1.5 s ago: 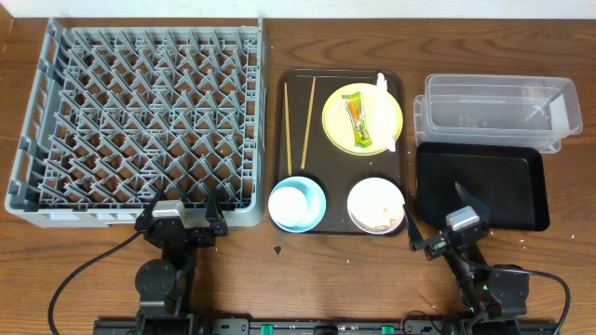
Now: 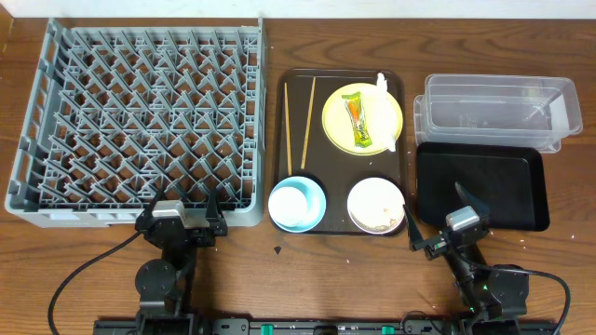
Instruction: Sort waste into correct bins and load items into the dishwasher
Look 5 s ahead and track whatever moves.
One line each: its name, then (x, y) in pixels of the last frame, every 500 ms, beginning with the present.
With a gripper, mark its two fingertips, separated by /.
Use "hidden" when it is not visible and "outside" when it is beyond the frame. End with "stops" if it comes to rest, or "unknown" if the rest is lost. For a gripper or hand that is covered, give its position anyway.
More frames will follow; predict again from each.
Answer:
green and orange snack wrapper: (357, 119) (357, 119) (357, 119) (357, 119) (357, 119) (357, 119) (357, 119) (357, 119) (369, 109) (400, 114) (431, 118)
robot's left gripper: (163, 192)/(213, 190) (163, 192)/(213, 190) (163, 192)/(213, 190) (169, 187)/(218, 188) (168, 164)/(222, 169) (183, 152)/(233, 155) stops
robot's right gripper: (405, 205)/(453, 185) (405, 205)/(453, 185) (405, 205)/(453, 185) (400, 209)/(446, 184) (409, 179)/(459, 152) (377, 110)/(416, 103) (339, 98)/(379, 89) (353, 123)/(370, 120) (376, 107)/(376, 107) (487, 95)/(487, 95) (466, 94)/(478, 109)

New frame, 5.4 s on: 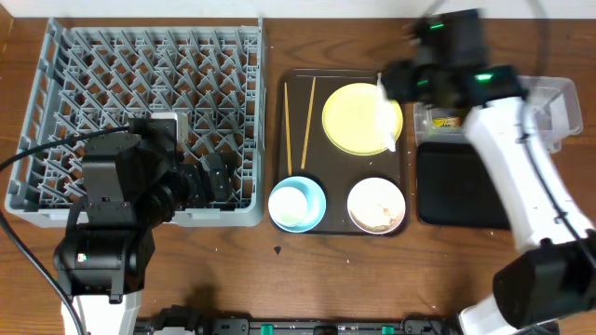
crumpled white napkin: (385, 112) (385, 112) (384, 116) (400, 109) (464, 116) (468, 114) hidden (468, 113) (468, 113) (468, 113) hidden
white cup: (289, 205) (289, 205) (289, 205) (289, 205) (289, 205) (289, 205) (289, 205) (289, 204) (292, 203) (306, 180) (321, 146)
robot's left gripper: (184, 153)/(234, 156) (184, 153)/(234, 156) (185, 153)/(234, 155) (185, 153)/(234, 155) (185, 153)/(234, 155) (185, 153)/(235, 155) (186, 153)/(235, 154) (187, 153)/(235, 154) (187, 153)/(236, 154) (189, 153)/(237, 155) (243, 131)/(275, 148)
robot's right gripper: (377, 81)/(401, 81) (367, 106)/(390, 101) (386, 123)/(386, 123) (408, 90)/(408, 90) (480, 99)/(485, 105) (463, 76)/(481, 91) (360, 144)/(388, 143) (309, 186)/(330, 177) (301, 204)/(311, 198) (320, 187)/(320, 187) (359, 119)/(359, 119)

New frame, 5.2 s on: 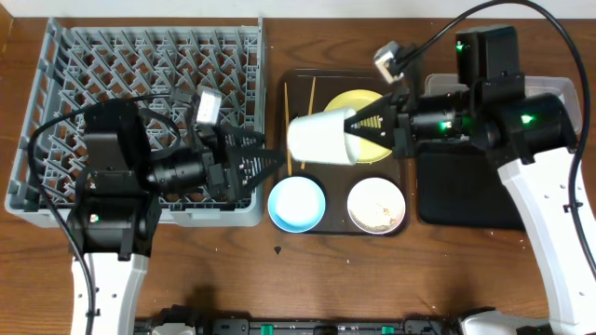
white cup: (323, 138) (291, 158) (289, 159) (287, 160) (285, 156) (253, 152) (193, 167) (173, 190) (174, 192) (174, 193) hidden
robot's left gripper: (264, 136)/(283, 157) (286, 159)/(287, 185) (290, 153)/(290, 181) (290, 153)/(290, 175) (289, 153)/(291, 173) (251, 147)/(268, 145) (144, 185)/(173, 168) (150, 192)/(178, 178) (147, 191)/(184, 172) (175, 162)/(215, 158) (177, 165)/(222, 168)
robot's right gripper: (343, 126)/(343, 126) (306, 140)/(306, 140) (302, 145)/(302, 145) (302, 144)/(302, 144) (304, 143)/(308, 122) (346, 129)/(360, 119) (326, 171)/(348, 154) (324, 173)/(347, 156) (325, 174)/(348, 157) (342, 191)/(364, 186) (345, 212)/(354, 210)

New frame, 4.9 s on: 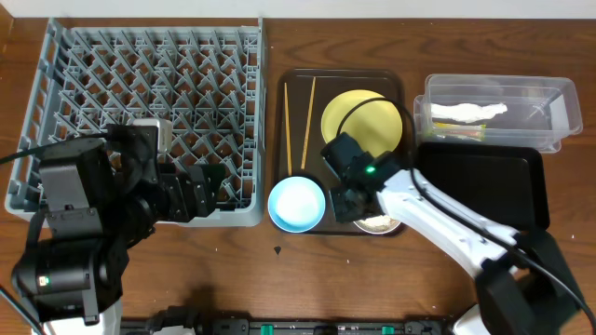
pinkish white bowl: (376, 205) (378, 206) (414, 188) (442, 177) (458, 172) (467, 168) (465, 172) (467, 172) (457, 180) (411, 186) (384, 194)
rice and food scraps: (377, 211) (379, 212) (416, 196) (448, 192) (463, 197) (468, 201) (468, 203) (468, 203) (468, 201) (469, 195) (469, 194)
robot's right gripper: (344, 210)/(357, 207) (354, 214)/(354, 214) (373, 182)/(373, 182) (433, 164)/(433, 164) (457, 153)/(457, 153) (467, 156)/(467, 156) (464, 160)/(464, 160) (466, 162)/(466, 162) (451, 177)/(451, 177) (379, 197)/(379, 197) (360, 202)/(373, 198)

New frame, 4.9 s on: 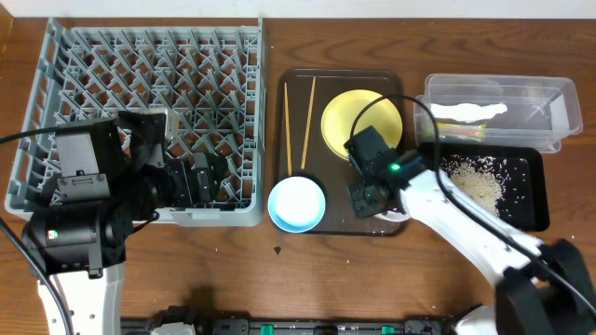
wooden chopstick: (308, 123) (308, 123) (308, 123) (308, 123) (308, 123) (306, 127) (275, 88) hidden (250, 125) stops
robot's left gripper: (181, 164)/(224, 164) (184, 162)/(230, 163) (244, 154)/(287, 171) (286, 134)/(318, 147) (299, 135)/(317, 141) (302, 144)/(304, 145) (250, 103)/(252, 103) (238, 122)/(247, 122) (280, 116)/(292, 119) (281, 130)/(294, 134) (292, 134)/(299, 136)
robot's right gripper: (365, 201)/(372, 199) (342, 184)/(360, 179) (363, 154)/(387, 158) (377, 153)/(403, 159) (376, 156)/(407, 163) (456, 136)/(496, 159) (471, 141)/(517, 168) (471, 144)/(517, 171) (470, 146)/(517, 173) stops

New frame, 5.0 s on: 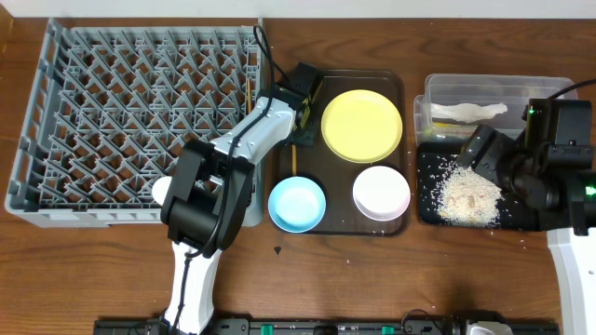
pinkish white bowl: (382, 193) (382, 193) (382, 193) (382, 193) (382, 193) (382, 193) (383, 193) (378, 189) (342, 150) (246, 113) (192, 103)
wooden chopstick: (293, 128) (295, 126) (273, 134) (251, 143) (242, 146) (242, 146) (242, 146) (242, 146) hidden (242, 146) (242, 146)
robot's left gripper: (292, 134)/(299, 136) (294, 127)/(295, 127) (237, 120)/(239, 120) (232, 132)/(249, 134) (276, 136)/(304, 143) (341, 170)/(365, 178) (349, 194)/(362, 198) (363, 197)/(365, 197) (345, 174)/(346, 174) (204, 103)/(206, 103) (170, 102)/(171, 103)

